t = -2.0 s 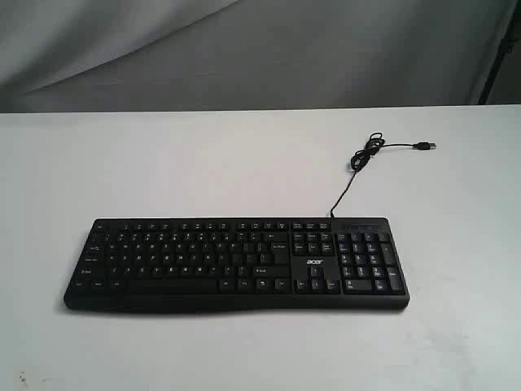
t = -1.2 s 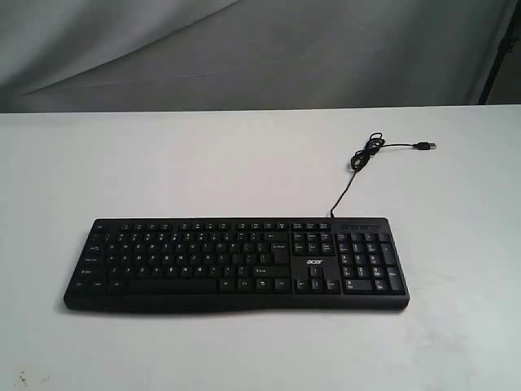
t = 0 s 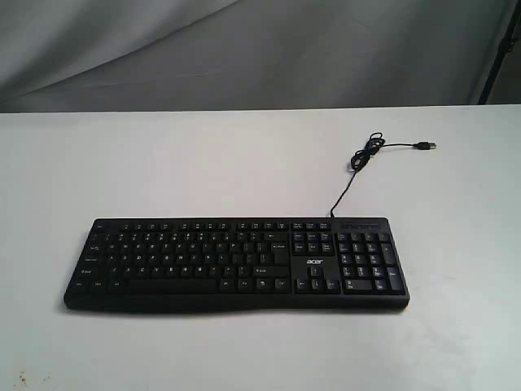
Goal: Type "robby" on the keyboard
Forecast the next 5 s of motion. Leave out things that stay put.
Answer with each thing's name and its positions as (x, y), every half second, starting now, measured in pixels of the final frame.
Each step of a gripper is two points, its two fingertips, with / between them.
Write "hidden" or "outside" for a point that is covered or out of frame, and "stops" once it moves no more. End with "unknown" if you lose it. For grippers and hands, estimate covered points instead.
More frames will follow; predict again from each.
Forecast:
robot's right gripper: outside (391, 75)/(391, 75) (235, 180)/(235, 180) (159, 227)/(159, 227) (134, 239)/(134, 239) (144, 230)/(144, 230) (134, 228)/(134, 228) (139, 244)/(139, 244) (144, 240)/(144, 240) stops

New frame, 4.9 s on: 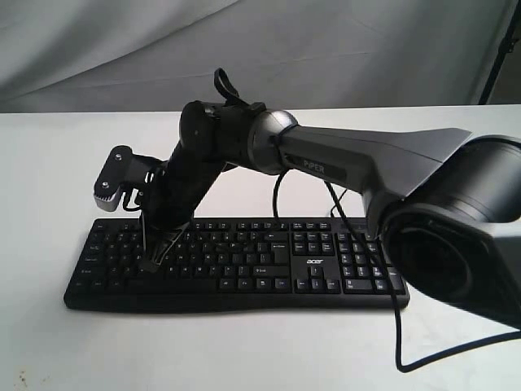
robot's right gripper: (145, 243)/(145, 243) (147, 246)/(147, 246) (146, 242)/(146, 242) (208, 229)/(208, 229) (211, 237)/(211, 237) (211, 236)/(211, 236) (212, 238)/(212, 238) (214, 245)/(214, 245) (214, 246)/(214, 246) (185, 248)/(185, 248) (156, 268)/(156, 268)

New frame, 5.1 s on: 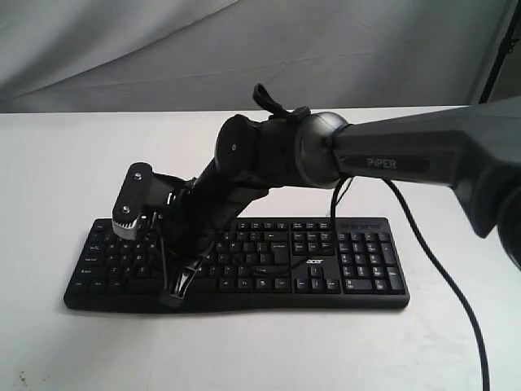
robot's right gripper: (156, 267)/(156, 267) (159, 266)/(159, 266) (164, 265)/(164, 265) (165, 268)/(165, 268) (157, 247)/(157, 247) (161, 259)/(161, 259) (162, 260)/(162, 260) (165, 269)/(165, 269) (160, 252)/(160, 252) (160, 236)/(160, 236) (171, 238)/(171, 238)

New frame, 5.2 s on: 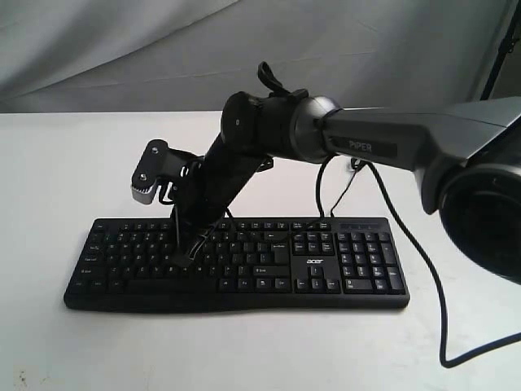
robot's right gripper: (173, 240)/(173, 240) (173, 240)/(173, 240) (174, 245)/(174, 245) (169, 201)/(169, 201) (210, 144)/(210, 144) (288, 86)/(288, 86) outside outside outside outside outside

